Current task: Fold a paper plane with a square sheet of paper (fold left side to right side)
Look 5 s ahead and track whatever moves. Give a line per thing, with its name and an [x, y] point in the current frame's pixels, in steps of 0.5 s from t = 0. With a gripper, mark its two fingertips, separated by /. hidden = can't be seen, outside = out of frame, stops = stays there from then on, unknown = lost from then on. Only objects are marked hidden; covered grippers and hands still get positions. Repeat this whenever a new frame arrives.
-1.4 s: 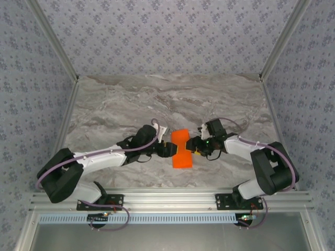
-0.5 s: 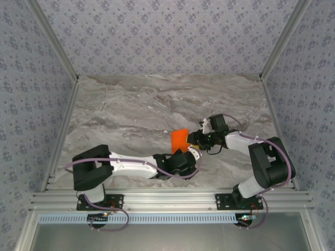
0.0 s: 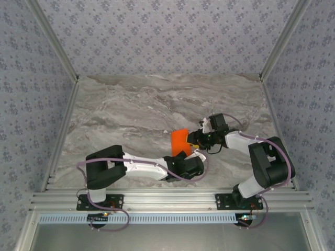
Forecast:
robot's left gripper: [185, 157]/[194, 168] [187, 160]/[190, 164] [185, 163]/[186, 163] [180, 157]/[180, 158] [176, 155]/[177, 155] [173, 154]/[174, 154] stops
robot's right gripper: [186, 142]/[190, 144] [186, 143]/[190, 145] [186, 142]/[191, 145] [189, 134]/[196, 137] [189, 157]/[190, 157] [189, 161]/[190, 161] stops

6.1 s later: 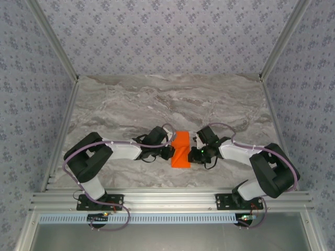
robot's left gripper: [173, 152]/[173, 152] [173, 152]/[173, 152] [174, 152]/[174, 152] [174, 152]/[174, 152] [174, 152]/[174, 152] [174, 152]/[174, 152] [174, 152]/[175, 153] [169, 145]/[173, 146] [174, 156]/[177, 157] [177, 161]/[180, 162] [177, 162]/[179, 163]
robot's right gripper: [189, 161]/[190, 161] [189, 161]/[190, 161] [191, 157]/[192, 157] [182, 151]/[183, 151] [178, 151]/[178, 151] [180, 153]/[181, 154] stops

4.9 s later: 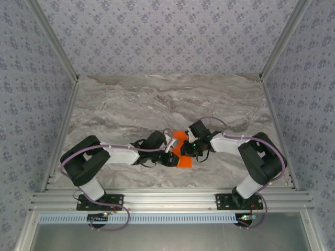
robot's left gripper: [177, 162]/[179, 162] [176, 164]/[178, 164] [172, 169]/[173, 169] [172, 161]/[172, 162] [175, 165]/[176, 165] [177, 165]/[178, 165] stops
robot's right gripper: [182, 154]/[182, 154] [182, 154]/[182, 154] [182, 154]/[182, 154] [182, 154]/[182, 154] [182, 154]/[182, 154] [183, 154]/[183, 154] [181, 158]/[181, 158] [184, 156]/[184, 156] [192, 150]/[192, 150] [198, 142]/[198, 142] [186, 151]/[186, 151]

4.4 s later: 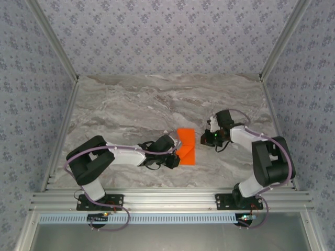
robot's left gripper: [177, 162]/[178, 162] [177, 162]/[178, 162] [177, 162]/[178, 162] [177, 162]/[178, 162] [177, 162]/[178, 162] [177, 162]/[178, 162] [181, 158]/[182, 158] [183, 159]/[184, 159] [182, 161]/[182, 161] [176, 166]/[176, 166] [166, 157]/[170, 157]
robot's right gripper: [200, 143]/[200, 143] [186, 151]/[186, 151] [188, 150]/[188, 150] [194, 148]/[194, 148] [196, 144]/[196, 144] [189, 152]/[189, 152] [189, 152]/[189, 152] [189, 152]/[189, 152] [190, 152]/[190, 152] [190, 152]/[190, 152] [189, 143]/[196, 144]

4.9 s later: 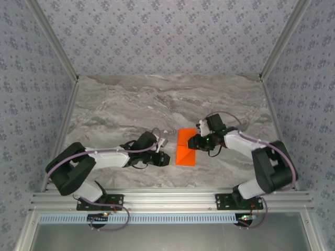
orange paper: [186, 147] [186, 147] [185, 147] [185, 132] [180, 110] [167, 110] [163, 122] [159, 135] [158, 145] [166, 144] [174, 143]
robot's left gripper: [167, 161]/[170, 162] [167, 147]/[173, 148] [160, 141]/[168, 141] [151, 136]/[163, 136] [153, 121]/[161, 127] [166, 121]/[168, 127] [168, 127]/[168, 127] [152, 148]/[152, 148] [159, 153]/[159, 153] [171, 149]/[178, 152] [175, 142]/[188, 144]
robot's right gripper: [188, 147]/[193, 148] [190, 147]/[199, 150] [180, 148]/[187, 150] [180, 141]/[180, 141] [180, 109]/[180, 109] [168, 114]/[168, 114] [176, 116]/[182, 112] [221, 126]/[242, 128] [233, 132]/[256, 136] [230, 133]/[252, 137] [218, 134]/[238, 136]

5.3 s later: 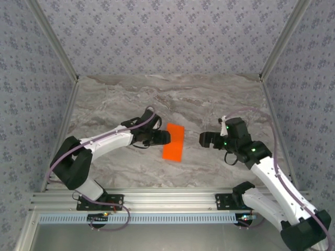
robot's left gripper: [156, 142]/[168, 140] [163, 142]/[171, 140] [167, 141]/[168, 141] [168, 142]/[168, 142] [168, 142]/[168, 142] [160, 142]/[167, 140] [166, 134]/[168, 134] [176, 138]/[177, 138] stops
robot's right gripper: [202, 137]/[219, 138] [181, 151]/[197, 146] [170, 171]/[182, 155] [168, 166]/[176, 152] [168, 157]/[169, 155] [170, 158]/[170, 158] [171, 160]/[171, 160] [172, 159]/[172, 159] [179, 151]/[179, 151] stops

